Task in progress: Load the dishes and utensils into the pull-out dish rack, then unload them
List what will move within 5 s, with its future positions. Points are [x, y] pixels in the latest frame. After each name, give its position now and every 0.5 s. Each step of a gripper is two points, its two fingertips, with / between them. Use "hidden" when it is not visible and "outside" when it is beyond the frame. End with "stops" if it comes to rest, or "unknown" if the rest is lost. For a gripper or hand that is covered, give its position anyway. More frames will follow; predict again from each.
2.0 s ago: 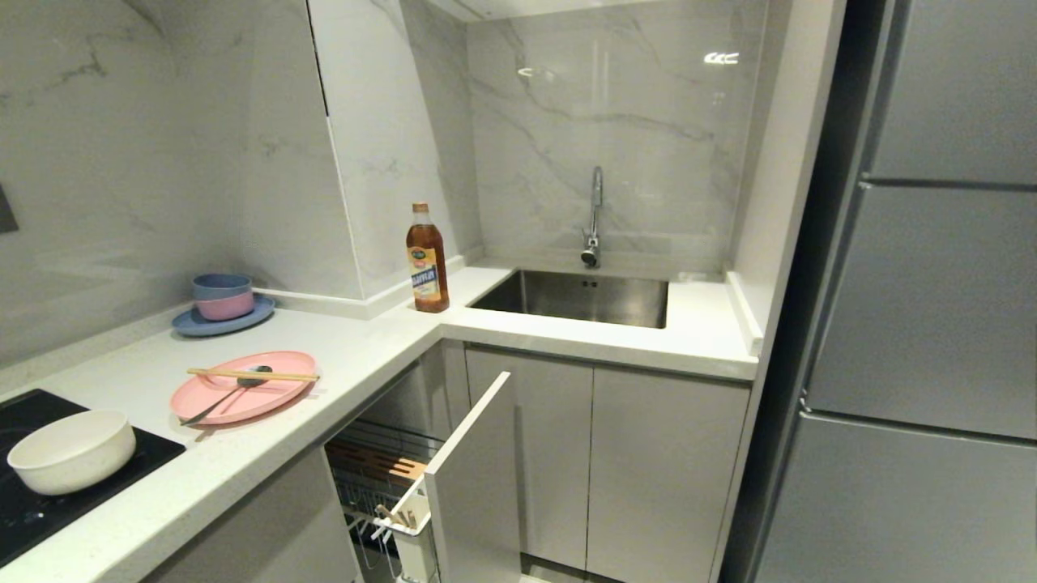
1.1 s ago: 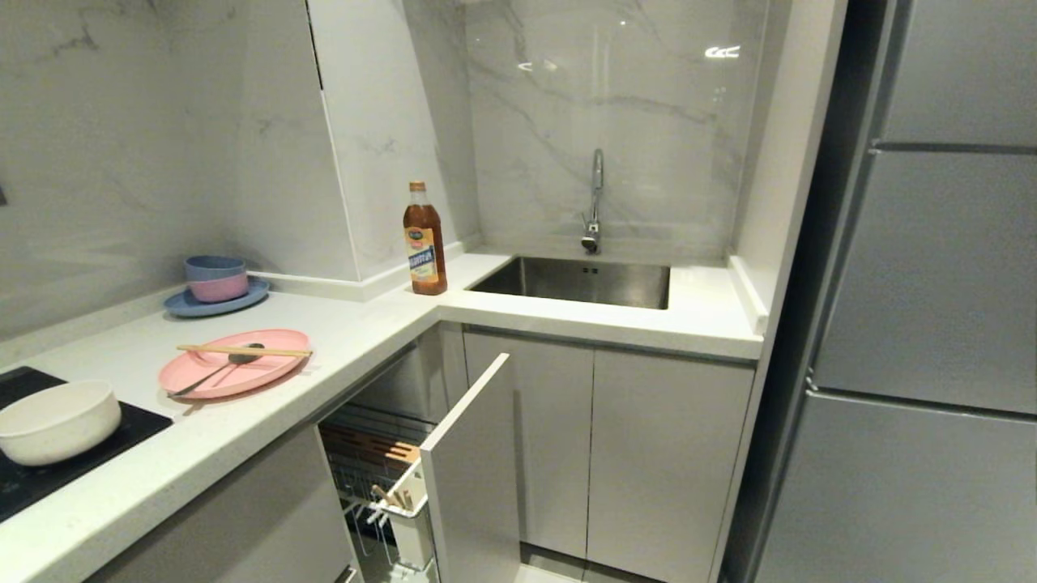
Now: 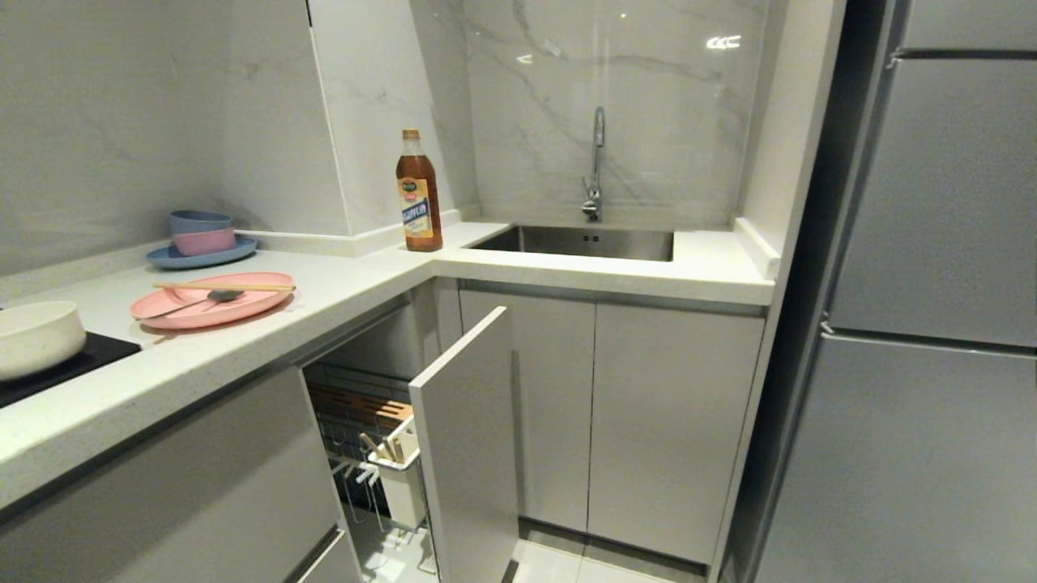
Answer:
pull-out dish rack drawer: [421, 460] [421, 460] [421, 460] [421, 460] [421, 460] [421, 460] [422, 460] [431, 461] [446, 465] [462, 468] [468, 470]
robot's left gripper: outside outside outside [167, 265]/[169, 265] [349, 274]/[351, 274] [398, 337]/[399, 337] [418, 370]/[419, 370] [448, 384]/[449, 384] [488, 395]/[490, 395] [518, 400]/[519, 400] [537, 405]/[538, 405]

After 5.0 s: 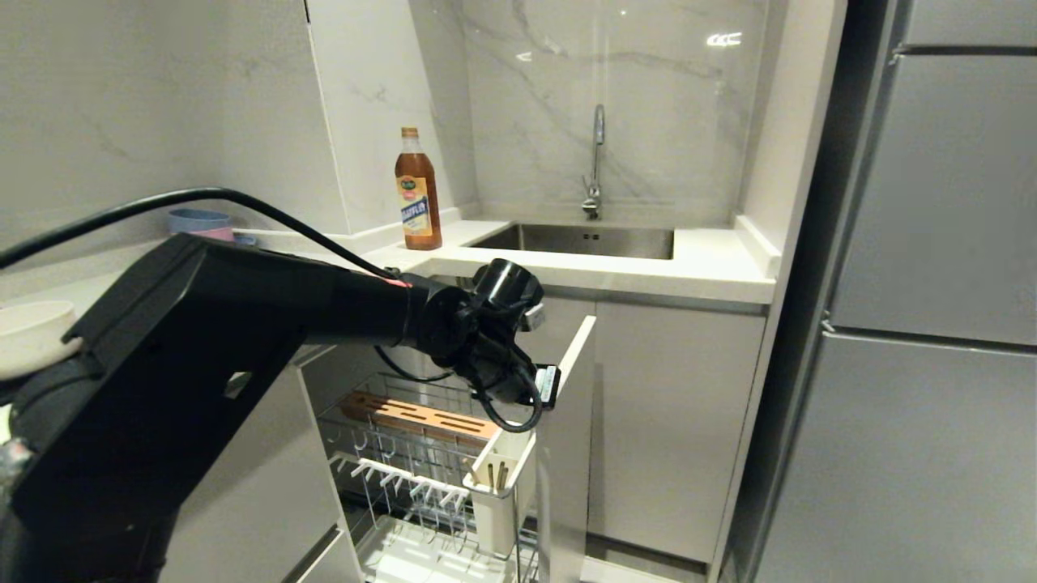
robot's left gripper: [537, 405]/[538, 405] [545, 406]/[546, 407] [518, 399]/[519, 399] [470, 371]/[471, 371] [359, 296]/[360, 296] [91, 331]/[93, 331] outside outside stops

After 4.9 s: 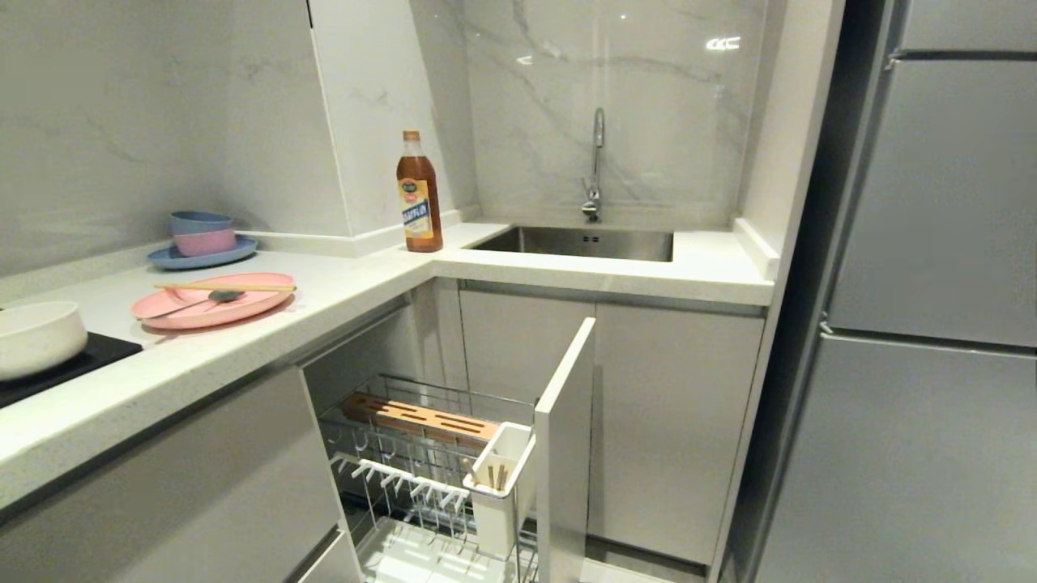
pull-out dish rack drawer: [468, 470] [464, 456] [456, 437] [448, 418] [441, 398] [430, 382] [421, 369] stops
pair of wooden chopsticks: [224, 287] [196, 268] [142, 248] [86, 227] [29, 206] [8, 189] hidden hidden hidden hidden hidden

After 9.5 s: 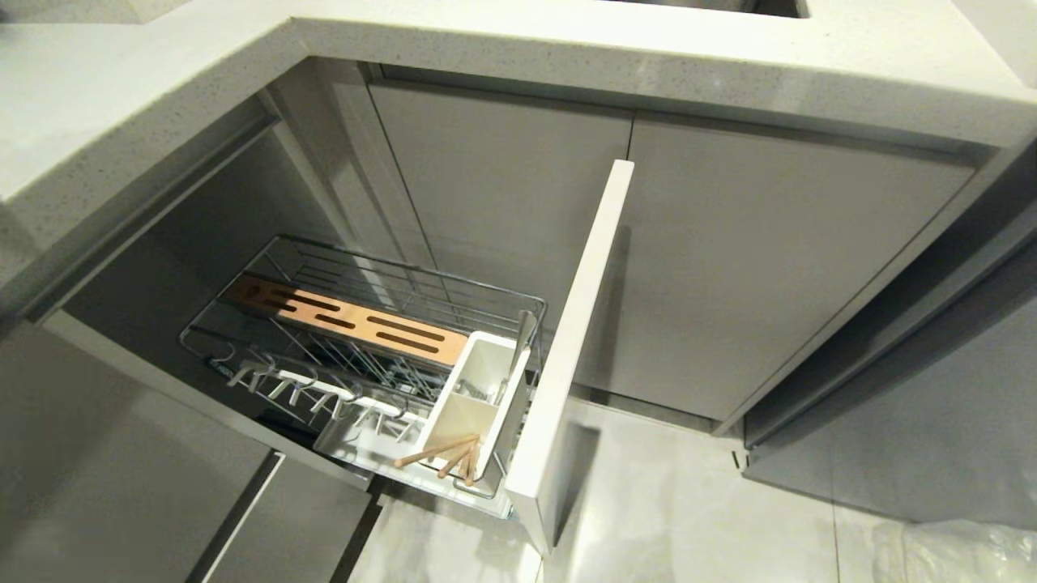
pair of wooden chopsticks: hidden hidden hidden [212, 416] [273, 489] [319, 512] [362, 492] [392, 468] [412, 453] [424, 445] [429, 445]
robot's left gripper: outside outside [204, 218]/[216, 204] [259, 443]/[275, 435] [259, 557]/[278, 553] [317, 557]/[336, 553] [370, 515]/[387, 511] [398, 493]/[413, 489] [418, 477]/[432, 473] [425, 468]/[437, 464] [434, 462]/[446, 458]

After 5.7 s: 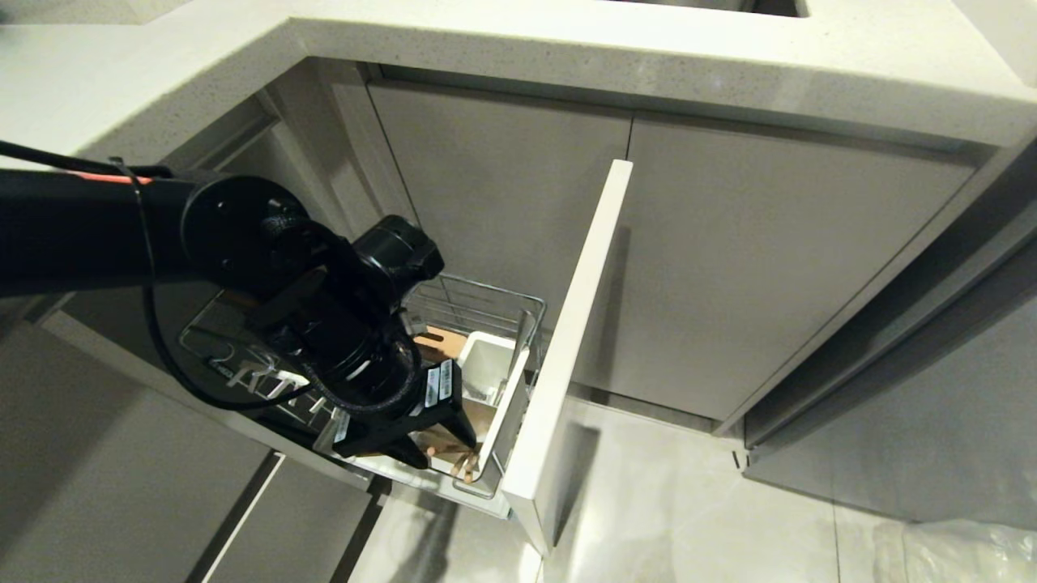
robot's left gripper: [420, 464]/[464, 447] [386, 457]/[463, 425] [342, 431]/[435, 384] [287, 327]/[288, 326] outside outside outside outside outside outside outside

